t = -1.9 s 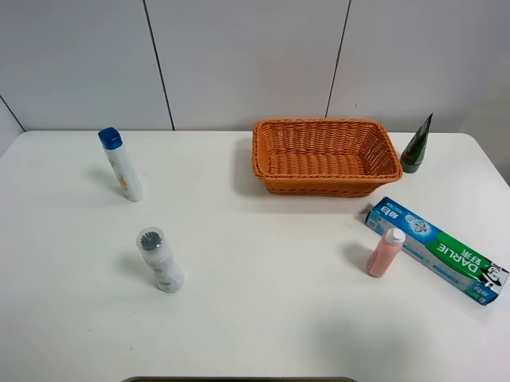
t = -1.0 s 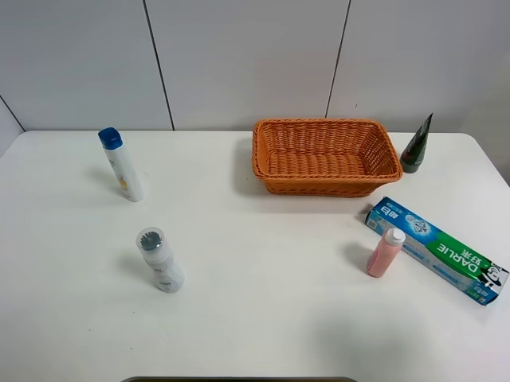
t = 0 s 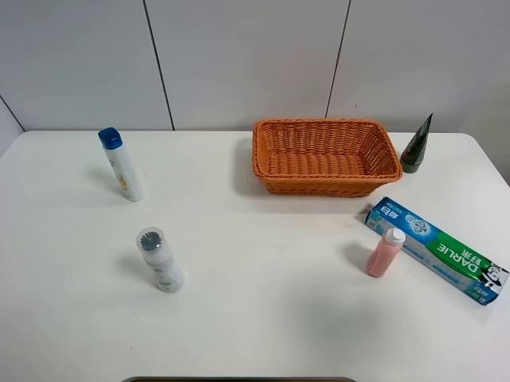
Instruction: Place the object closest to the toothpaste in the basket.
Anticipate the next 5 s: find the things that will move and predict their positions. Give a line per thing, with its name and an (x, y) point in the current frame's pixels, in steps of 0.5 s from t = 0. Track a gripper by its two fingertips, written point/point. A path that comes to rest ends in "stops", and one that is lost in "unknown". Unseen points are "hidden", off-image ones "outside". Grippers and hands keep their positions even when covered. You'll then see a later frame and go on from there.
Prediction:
black robot gripper: outside (472, 214)/(508, 245) (424, 211)/(499, 240) (392, 213)/(460, 239) (377, 225)/(441, 249) (361, 238)/(422, 259) (361, 244)/(411, 261) (369, 247)/(403, 259) (375, 250)/(397, 258) (375, 250)/(397, 258) (376, 245)/(399, 253)

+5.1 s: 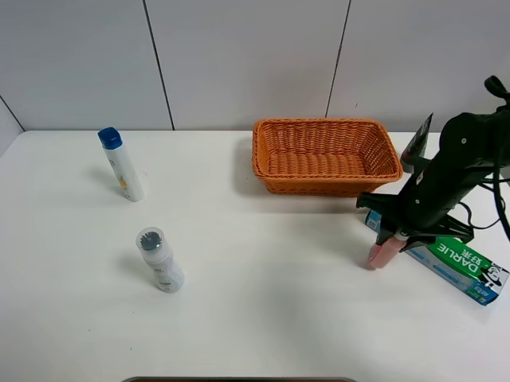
pink bottle with white cap: (390, 249) (410, 211) (418, 180) (404, 142) (372, 127) (354, 130) (344, 144) (336, 158) (336, 158) (332, 160) (321, 167)
black robot gripper: (377, 244)/(400, 251) (397, 207)/(415, 214) (406, 175)/(422, 182) (393, 136)/(406, 144) (363, 121)/(374, 128) (345, 124)/(356, 131) (335, 141)/(347, 146) (327, 155)/(339, 158) (326, 155)/(338, 158) (322, 154)/(342, 156) (312, 152)/(353, 149)

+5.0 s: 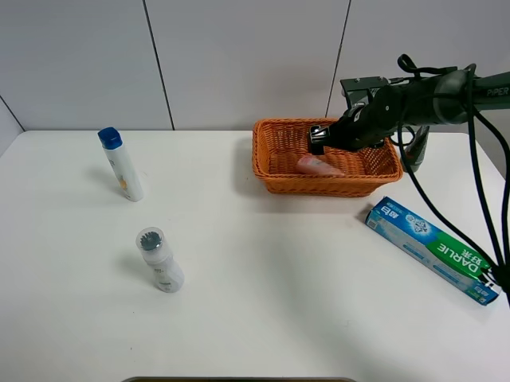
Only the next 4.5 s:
black robot gripper: (312, 152)/(354, 149) (314, 143)/(357, 140) (336, 113)/(388, 109) (380, 72)/(453, 66) (426, 68)/(508, 64) outside outside outside outside outside

